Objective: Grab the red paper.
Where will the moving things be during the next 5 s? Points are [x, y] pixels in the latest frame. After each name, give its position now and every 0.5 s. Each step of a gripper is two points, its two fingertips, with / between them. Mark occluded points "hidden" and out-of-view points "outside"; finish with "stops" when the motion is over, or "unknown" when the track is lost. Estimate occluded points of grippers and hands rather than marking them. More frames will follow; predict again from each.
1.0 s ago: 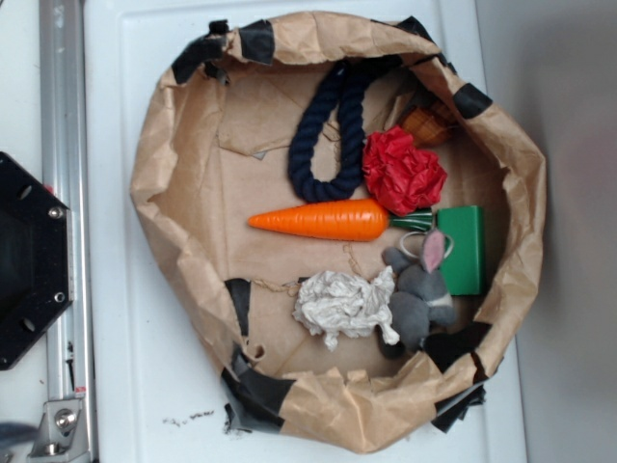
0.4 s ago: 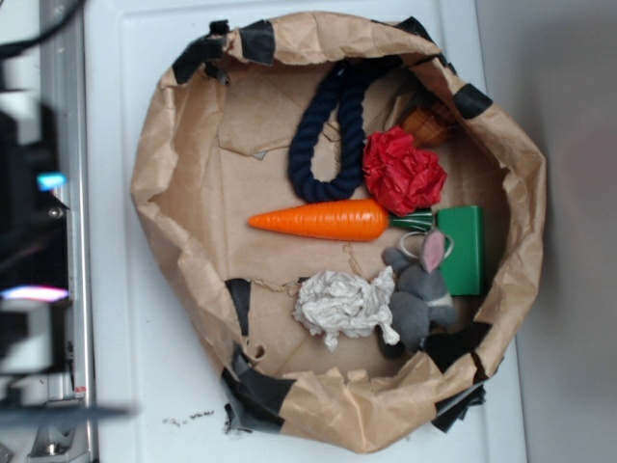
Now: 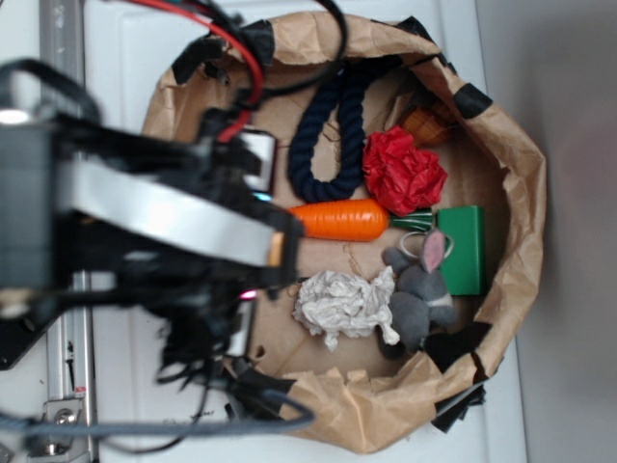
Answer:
red crumpled paper: [403, 171] [403, 171] [403, 171] [403, 171] [425, 169] hidden hidden [402, 219] stops
orange toy carrot: [335, 220] [335, 220] [335, 220] [335, 220] [362, 215] [341, 216] [320, 216] [301, 224] [300, 230] [298, 224] [298, 222]
dark blue rope: [331, 130] [331, 130] [331, 130] [331, 130] [331, 130] [325, 127] [319, 123] [316, 125] stops
robot's right gripper: [262, 179]/[243, 296] [338, 160]/[312, 254] [364, 101]/[341, 206] [370, 130]/[346, 222] [417, 128]/[394, 212] [459, 121]/[441, 196] [438, 126]/[429, 177] [358, 105]/[355, 142] [341, 118]/[337, 181] [420, 152]/[386, 236] [423, 201]/[379, 273]

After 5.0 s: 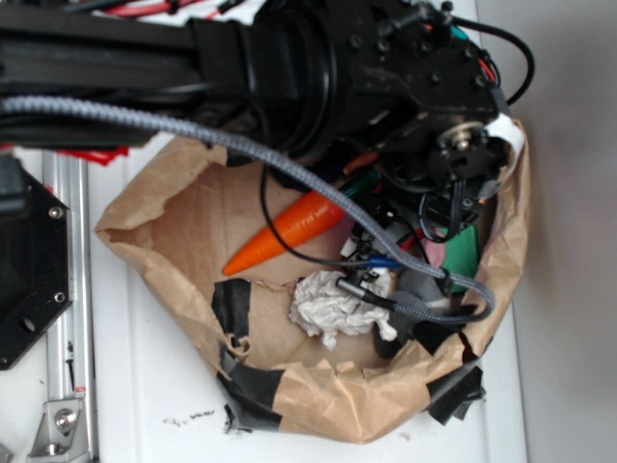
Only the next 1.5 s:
red crumpled paper: [402, 219] [385, 221] [347, 202] [312, 181]
orange toy carrot: [298, 222] [277, 221] [275, 225] [278, 230]
white crumpled paper: [341, 304] [328, 306] stops
robot's right gripper: [423, 201]/[379, 273] [392, 209]/[360, 269] [359, 194]/[343, 236] [243, 129]/[242, 176]

